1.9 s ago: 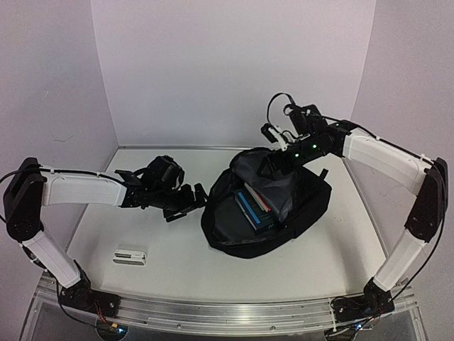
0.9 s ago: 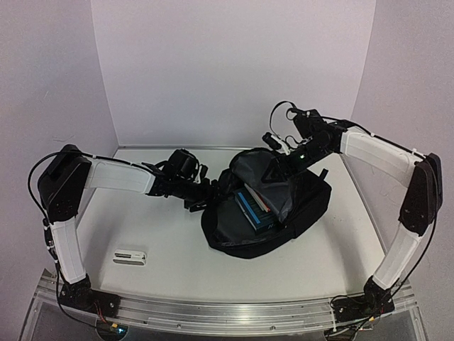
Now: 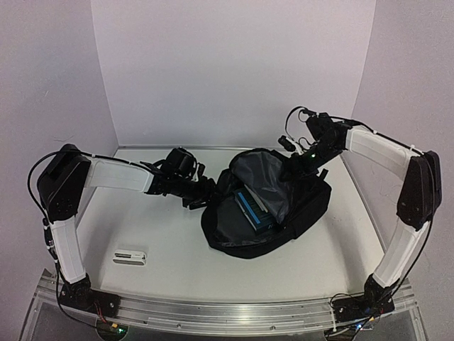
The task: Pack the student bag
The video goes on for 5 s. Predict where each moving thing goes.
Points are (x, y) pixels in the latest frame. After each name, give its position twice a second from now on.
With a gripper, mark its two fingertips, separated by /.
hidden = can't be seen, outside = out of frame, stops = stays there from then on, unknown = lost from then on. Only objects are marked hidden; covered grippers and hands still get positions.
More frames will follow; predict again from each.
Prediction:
black backpack: (263, 204) (264, 206) (265, 208) (269, 216) (263, 212) (250, 208) (236, 204) (226, 201) stops
left gripper: (221, 195)/(217, 201) (215, 202)/(214, 205) (211, 213)/(209, 216) (222, 231)/(219, 235) (199, 215)/(196, 218) (210, 216)/(206, 220) (221, 217)/(215, 222) (235, 219)/(228, 225) (244, 224)/(239, 227) (247, 224)/(244, 227) (250, 224)/(246, 227)
right gripper: (279, 179)/(291, 179) (260, 218)/(270, 220) (259, 196)/(267, 197) (269, 206)/(277, 208) (277, 213)/(284, 215) (277, 213)/(283, 214) (277, 212)/(282, 214) (277, 212)/(281, 214) (279, 208)/(282, 210) stops

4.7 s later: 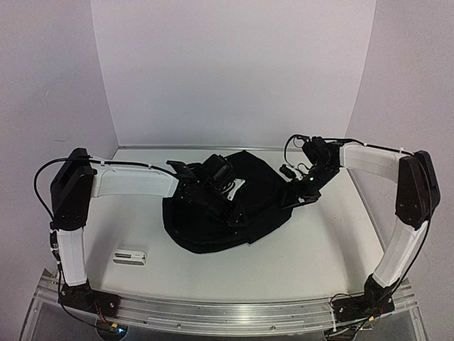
left gripper: (249, 223)/(245, 227) (250, 224)/(247, 227) (251, 225)/(248, 229) (251, 231)/(248, 236) (254, 229)/(250, 233) (262, 225)/(258, 229) (263, 223)/(259, 227) (261, 222)/(258, 226) (257, 226)/(254, 229) (249, 233)/(245, 237) (235, 231)/(228, 237)
right gripper: (279, 206)/(282, 209) (279, 206)/(282, 209) (279, 206)/(282, 208) (278, 199)/(284, 202) (287, 195)/(295, 199) (281, 203)/(291, 209) (274, 207)/(283, 212) (275, 202)/(281, 204) (280, 194)/(292, 200) (277, 206)/(287, 214) (276, 208)/(285, 216)

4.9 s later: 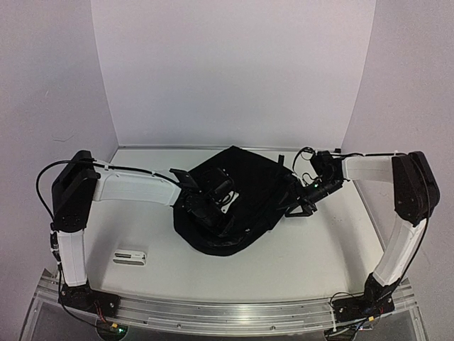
left gripper: (233, 231)/(226, 237) (240, 230)/(235, 235) (248, 229)/(244, 233) (244, 234)/(240, 239) (242, 234)/(238, 239) (242, 234)/(238, 238) (242, 232)/(239, 236) (243, 230)/(239, 233) (243, 229)/(239, 233) (244, 228)/(241, 232) (248, 227)/(245, 230)
right gripper: (276, 208)/(285, 216) (276, 209)/(284, 216) (275, 209)/(284, 216) (274, 210)/(283, 217) (268, 214)/(278, 221) (259, 217)/(269, 224) (256, 214)/(266, 219) (253, 212)/(262, 215) (251, 211)/(261, 217) (250, 215)/(264, 223) (250, 218)/(265, 226)

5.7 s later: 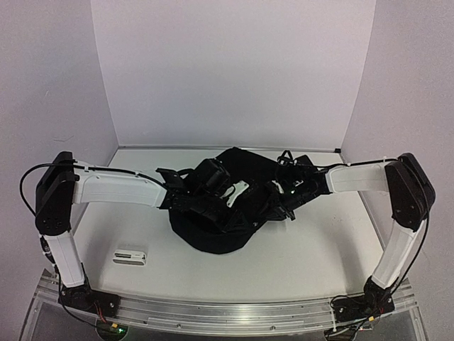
black backpack: (229, 200) (239, 198) (249, 197) (253, 197) (253, 197) (254, 197) (257, 198) (260, 199) stops
left gripper: (250, 227)/(246, 230) (244, 228)/(240, 231) (238, 228)/(234, 232) (237, 231)/(233, 235) (239, 231)/(236, 234) (237, 228)/(234, 231) (229, 224)/(226, 227) (221, 220)/(218, 223) (221, 220)/(218, 222) (221, 215)/(219, 218) (218, 209)/(215, 212)
right gripper: (257, 217)/(261, 220) (269, 212)/(274, 214) (282, 207)/(286, 209) (292, 192)/(301, 194) (284, 200)/(293, 201) (274, 215)/(279, 217) (278, 218)/(283, 219) (282, 220)/(287, 222) (260, 220)/(267, 221) (238, 228)/(245, 230) (240, 232)/(246, 235)

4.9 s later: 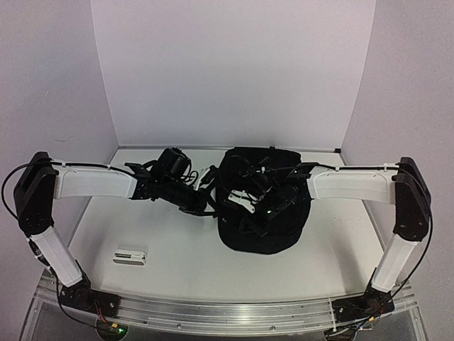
black backpack: (262, 200) (262, 200) (258, 202) (253, 204) (252, 204) (248, 205) (240, 203) (235, 199) (233, 202) (230, 208) (226, 214)
left gripper: (220, 212)/(217, 215) (213, 201)/(211, 203) (208, 189)/(206, 191) (203, 176)/(201, 179) (203, 187)/(198, 197) (199, 196)/(195, 205) (190, 184)/(183, 191) (182, 186)/(172, 198) (180, 200)/(172, 216) (180, 188)/(172, 201) (180, 176)/(172, 187)
right gripper: (238, 231)/(245, 234) (244, 236)/(251, 239) (227, 231)/(234, 233) (206, 225)/(213, 226) (257, 192)/(267, 194) (283, 191)/(292, 193) (275, 193)/(284, 196) (272, 170)/(282, 177) (273, 166)/(281, 173) (272, 173)/(277, 178) (270, 180)/(273, 183)

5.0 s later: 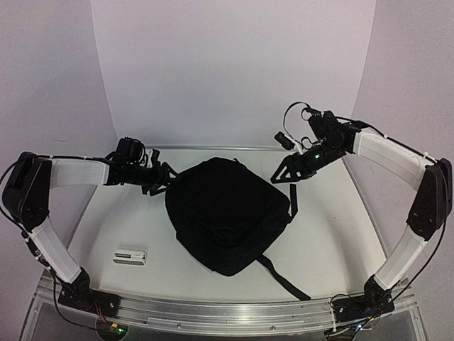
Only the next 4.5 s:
black backpack: (226, 214) (226, 214) (226, 214) (227, 214) (227, 214) (231, 212) (238, 208) (244, 205) stops
left gripper: (180, 176)/(172, 187) (180, 201)/(172, 213) (184, 203)/(176, 214) (182, 204)/(176, 214) (179, 206)/(176, 213) (175, 207)/(173, 211) (174, 208)/(172, 210) (184, 194)/(180, 206) (204, 184)/(196, 198) (208, 186)/(201, 194)
right gripper: (270, 180)/(273, 183) (229, 197)/(237, 201) (201, 218)/(209, 220) (203, 217)/(209, 219) (206, 216)/(210, 218) (237, 189)/(240, 190) (261, 178)/(264, 180) (267, 176)/(270, 178) stops

